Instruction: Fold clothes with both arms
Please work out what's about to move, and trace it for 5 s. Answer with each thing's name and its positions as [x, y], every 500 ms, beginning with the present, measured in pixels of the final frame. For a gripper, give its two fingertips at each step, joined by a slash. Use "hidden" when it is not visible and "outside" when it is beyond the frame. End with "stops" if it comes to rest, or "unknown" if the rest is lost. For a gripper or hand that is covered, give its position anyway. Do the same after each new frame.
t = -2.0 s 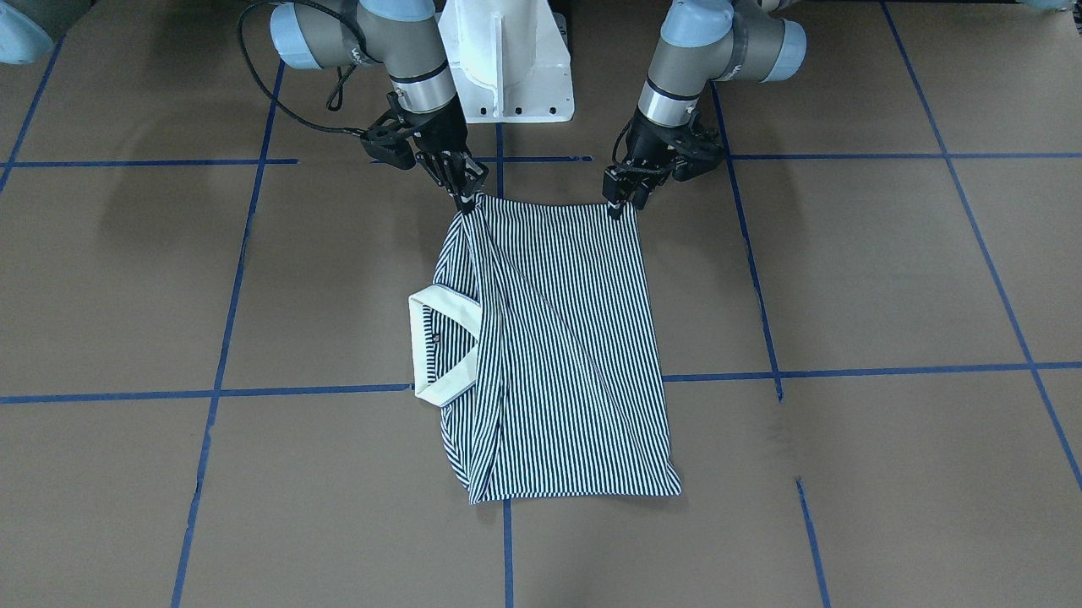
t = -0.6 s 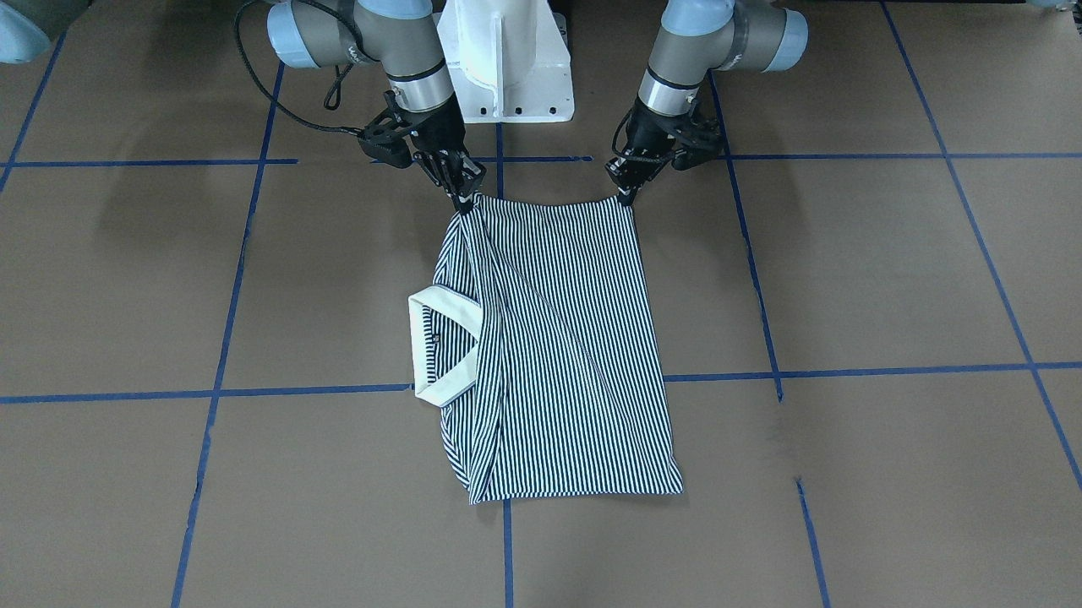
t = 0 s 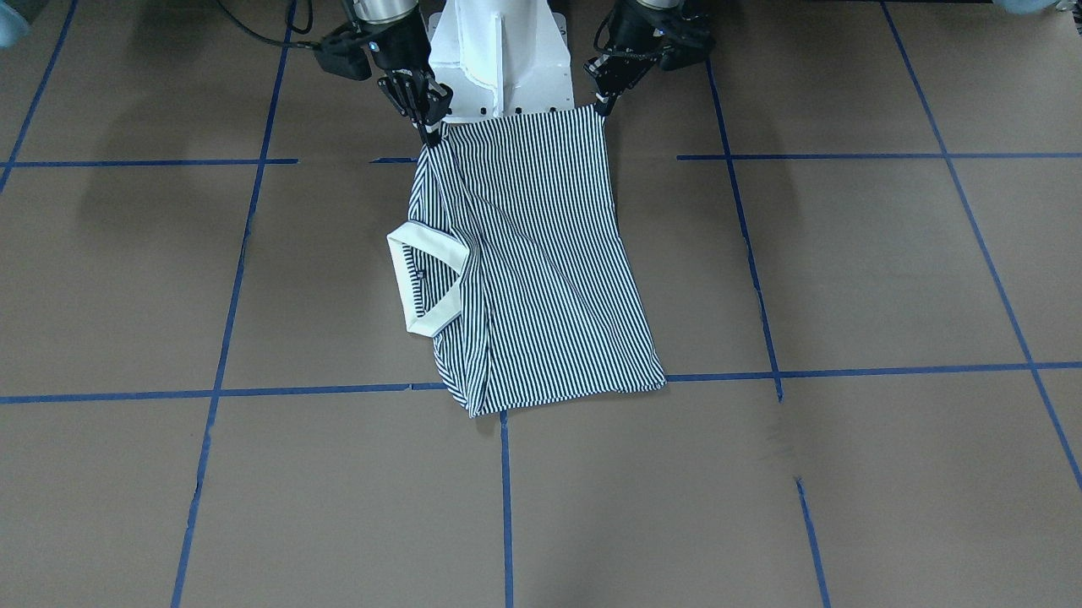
striped shirt with white collar: [526, 269] [529, 287] [532, 309] [534, 328] stops
robot's left gripper: [602, 118]/[601, 119] [619, 172]/[618, 173] [645, 269]/[644, 269] [685, 388]/[677, 391] [687, 394]/[667, 399] [618, 330]/[617, 330] [594, 317]/[594, 317] [609, 366]/[609, 366] [689, 451]/[688, 451] [836, 460]/[836, 460] [1078, 436]/[1077, 436]
robot's right gripper: [434, 148]/[433, 147] [449, 205]/[447, 204] [489, 322]/[488, 321] [503, 434]/[483, 420] [502, 473]/[452, 434] [464, 471]/[412, 435] [458, 465]/[406, 431] [453, 462]/[402, 428] [446, 448]/[395, 415] [312, 478]/[255, 450] [90, 467]/[17, 463]

